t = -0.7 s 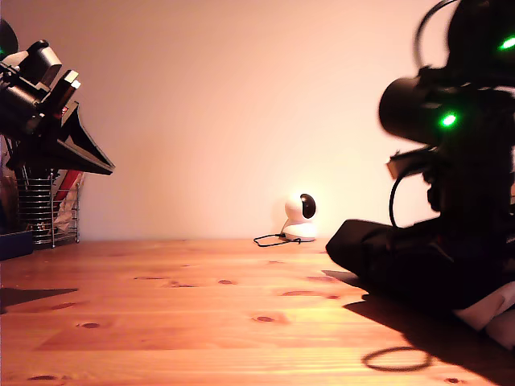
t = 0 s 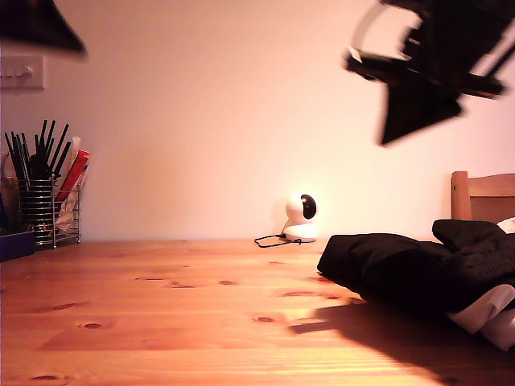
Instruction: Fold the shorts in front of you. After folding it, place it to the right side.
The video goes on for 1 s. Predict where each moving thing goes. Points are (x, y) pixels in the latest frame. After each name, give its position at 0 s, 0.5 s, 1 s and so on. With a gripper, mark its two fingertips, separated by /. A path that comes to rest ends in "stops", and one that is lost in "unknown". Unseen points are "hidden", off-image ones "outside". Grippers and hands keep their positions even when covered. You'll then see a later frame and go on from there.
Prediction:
left gripper: (85, 56)/(85, 51) outside (38, 10)/(38, 4)
right gripper: (383, 146)/(380, 143) (341, 58)/(339, 51) (352, 77)/(349, 71)

